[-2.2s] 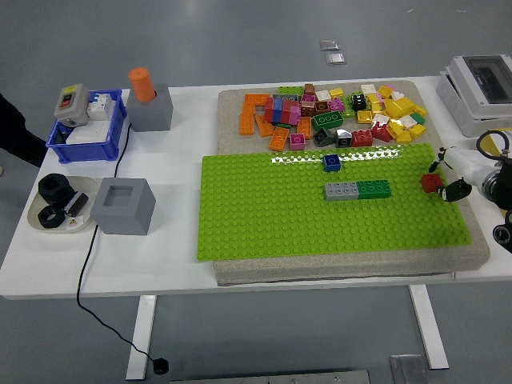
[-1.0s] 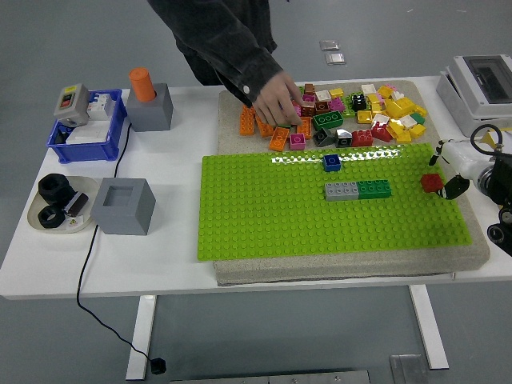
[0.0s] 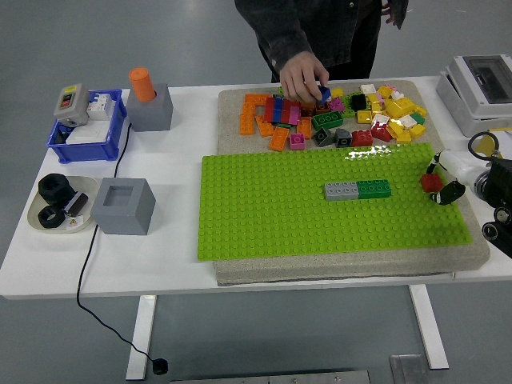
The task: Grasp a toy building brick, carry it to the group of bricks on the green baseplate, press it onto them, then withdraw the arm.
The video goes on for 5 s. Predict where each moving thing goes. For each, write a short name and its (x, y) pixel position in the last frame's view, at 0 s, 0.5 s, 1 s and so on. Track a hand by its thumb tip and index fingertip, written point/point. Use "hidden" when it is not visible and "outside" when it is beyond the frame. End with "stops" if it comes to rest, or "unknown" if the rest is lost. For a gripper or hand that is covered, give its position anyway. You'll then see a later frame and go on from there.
small red brick: (431, 182) (431, 181) (422, 175) (375, 165) (334, 172) (331, 184) stops
small blue brick: (322, 94) (302, 34) hidden hidden (433, 105) (435, 150) (436, 181) stops
white and black robot hand: (431, 195)/(428, 173) (433, 192)/(428, 172) (423, 185)/(420, 165) (377, 175)/(372, 156) (337, 183)/(331, 163) (334, 194)/(328, 174) (336, 198)/(331, 178) stops
human hand on the left: (326, 86)/(320, 99) (309, 27)/(294, 42) outside outside (229, 14)/(214, 18) (266, 6)/(253, 8) (287, 1)/(276, 4) (254, 3)/(244, 5) outside outside outside
human hand on the right: (382, 7)/(386, 22) (418, 11)/(418, 23) (394, 2)/(389, 9) (314, 2)/(315, 12) (383, 58)/(390, 72) (432, 142)/(444, 157) (417, 128)/(428, 143) (322, 58)/(326, 75) (218, 47)/(224, 58) outside outside

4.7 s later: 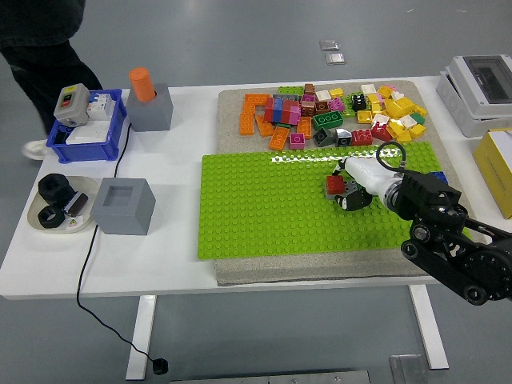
white and black robot hand: (337, 197)/(334, 175) (336, 197)/(333, 176) (334, 197)/(330, 176) (334, 194)/(330, 173) (327, 188)/(326, 161) (327, 193)/(326, 167) (327, 196)/(330, 173) (328, 197)/(333, 176) (330, 199)/(337, 179) stops

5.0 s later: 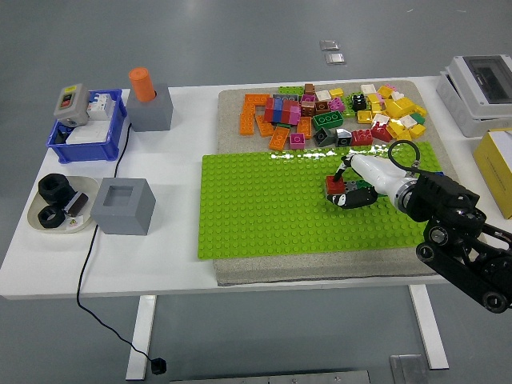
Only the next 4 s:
white and black robot hand: (328, 197)/(334, 180) (326, 198)/(333, 182) (327, 198)/(333, 182) (325, 192)/(332, 177) (325, 179)/(331, 163) (337, 161)/(343, 147) (346, 151)/(354, 136) (378, 150)/(384, 130) (426, 166)/(426, 134)

